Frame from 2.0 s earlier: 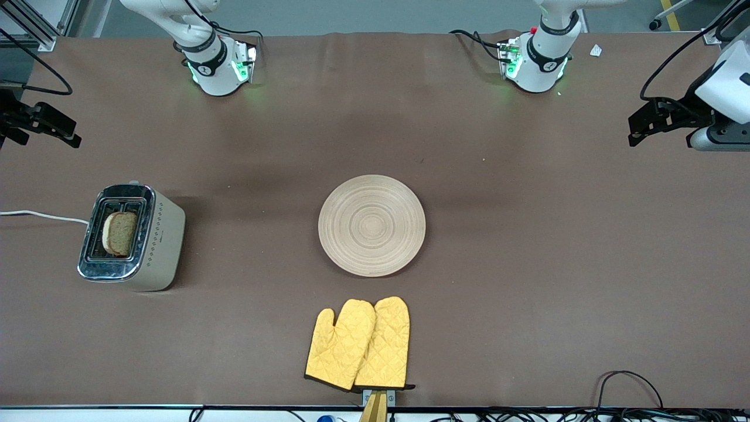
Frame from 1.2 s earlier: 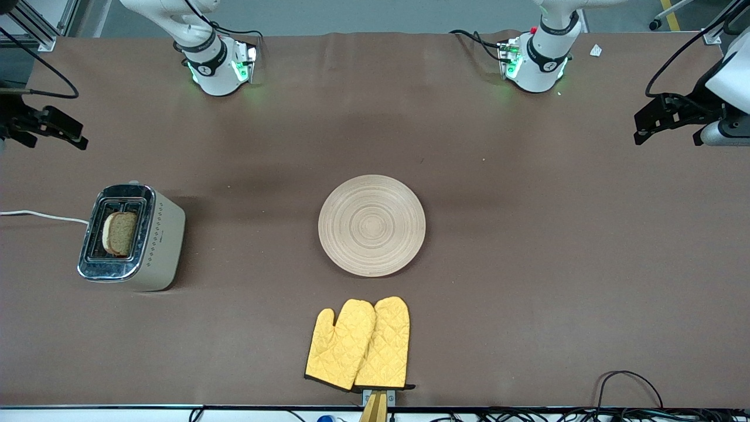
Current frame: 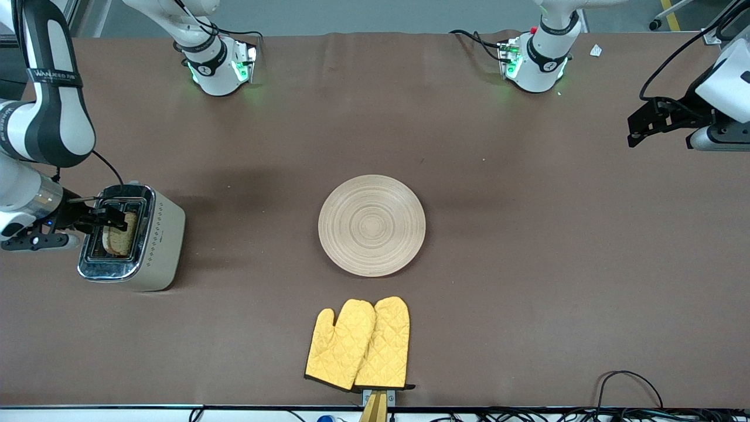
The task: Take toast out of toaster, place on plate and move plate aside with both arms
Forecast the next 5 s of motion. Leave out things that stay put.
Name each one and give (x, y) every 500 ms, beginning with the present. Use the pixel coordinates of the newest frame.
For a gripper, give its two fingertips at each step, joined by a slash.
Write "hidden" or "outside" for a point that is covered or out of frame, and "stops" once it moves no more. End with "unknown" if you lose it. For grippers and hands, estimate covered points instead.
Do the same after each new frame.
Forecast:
slice of toast: (121, 233) (123, 233) (143, 225) (221, 206) (327, 190) (375, 199) (370, 227) (356, 229) (342, 227) stops
robot's left gripper: (632, 143)/(685, 145) (629, 144)/(683, 146) (628, 145)/(680, 147) (626, 145)/(679, 147) (609, 149)/(657, 154) (559, 197)/(595, 203) (510, 243)/(536, 249) (460, 253)/(480, 261) (434, 246)/(444, 253) (420, 236)/(428, 241) (421, 226)/(426, 230)
robot's right gripper: (89, 230)/(123, 227) (116, 232)/(121, 232) (99, 217)/(103, 216) (212, 204)/(216, 204) (333, 179)/(336, 179) (366, 196)/(369, 196) (357, 224)/(360, 224) (336, 225)/(339, 225) (311, 226)/(326, 225) (278, 223)/(308, 222) (172, 210)/(210, 211)

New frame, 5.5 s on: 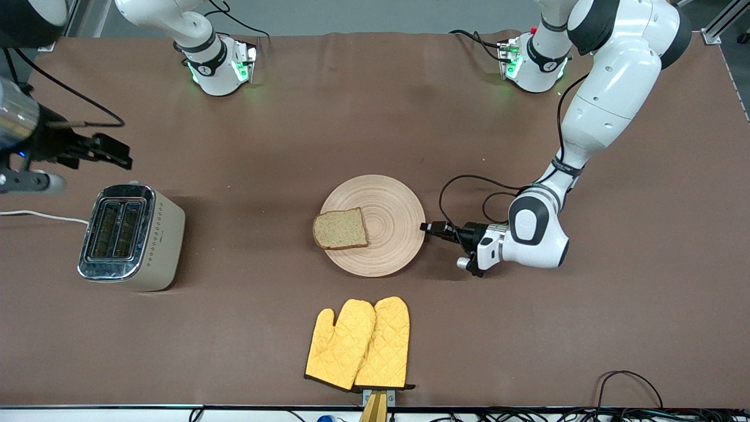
slice of toast: (341, 229) (342, 234) (343, 240) (410, 262) (488, 278) (514, 273) (530, 267) (522, 267) (514, 267) stops
round wooden plate: (371, 225) (373, 230) (375, 234) (444, 254) (522, 265) (544, 260) (557, 253) (549, 254) (541, 255) stops
robot's left gripper: (420, 225)/(424, 228) (416, 224)/(419, 225) (420, 231)/(421, 232) (494, 245)/(495, 246) (578, 252)/(579, 252) (609, 247)/(609, 247) (599, 239)/(599, 240) (581, 239)/(581, 241) (611, 248)/(617, 254) (657, 251)/(676, 257) (670, 247)/(704, 247)
robot's right gripper: (81, 165)/(129, 165) (49, 146)/(98, 147) (51, 146)/(99, 146) (52, 146)/(101, 146) (57, 146)/(106, 145) stops

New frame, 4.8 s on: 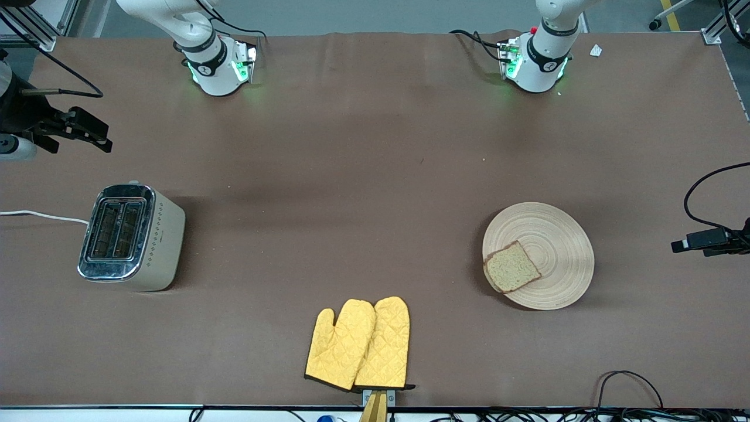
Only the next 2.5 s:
robot's left gripper: (674, 249)/(703, 252) (649, 237)/(688, 232) (649, 204)/(693, 198) (658, 191)/(712, 185) (657, 163)/(708, 158) (656, 162)/(707, 156)

